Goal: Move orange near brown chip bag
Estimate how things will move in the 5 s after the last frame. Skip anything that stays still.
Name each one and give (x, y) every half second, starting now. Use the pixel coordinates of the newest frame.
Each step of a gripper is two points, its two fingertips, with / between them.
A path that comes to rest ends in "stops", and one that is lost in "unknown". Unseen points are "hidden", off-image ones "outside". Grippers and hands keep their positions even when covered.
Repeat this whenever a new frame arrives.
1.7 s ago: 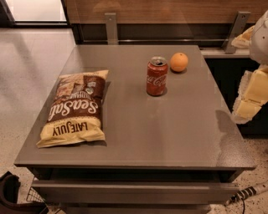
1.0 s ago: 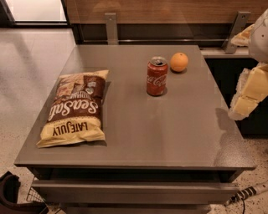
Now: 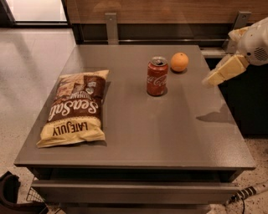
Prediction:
orange: (179, 62) (179, 62) (179, 62) (179, 62) (179, 62) (179, 62) (179, 62) (179, 62) (176, 62) (173, 62) (172, 62)
robot gripper: (204, 83)/(229, 34) (193, 78)/(223, 38) (186, 76)/(219, 41) (182, 76)/(216, 42) (177, 75)/(211, 48) (170, 76)/(200, 53) (166, 75)/(194, 53) (163, 72)/(188, 52) (161, 69)/(178, 54) (161, 66)/(171, 55) (160, 66)/(170, 56)

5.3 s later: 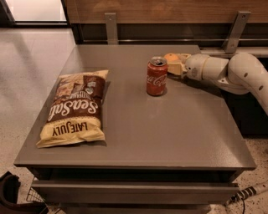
orange: (171, 62) (174, 56) (184, 43) (195, 34) (200, 34) (196, 42) (181, 59) (162, 75) (147, 92) (140, 105) (137, 112)
robot gripper: (160, 66)/(170, 56) (163, 60)/(173, 49) (173, 47)/(183, 37) (182, 38)/(193, 28) (185, 38)/(198, 26) (181, 47)/(194, 33) (166, 66)/(179, 48) (149, 84)/(157, 63) (137, 102)/(142, 81) (132, 115)/(133, 95) (129, 122)/(131, 102)

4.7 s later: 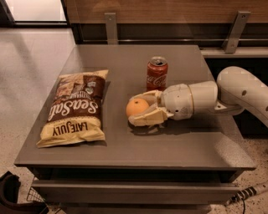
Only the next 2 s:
robot gripper: (130, 120)/(131, 100) (129, 122)/(130, 103) (129, 123)/(130, 104) (129, 124)/(130, 104) (129, 127)/(131, 104)

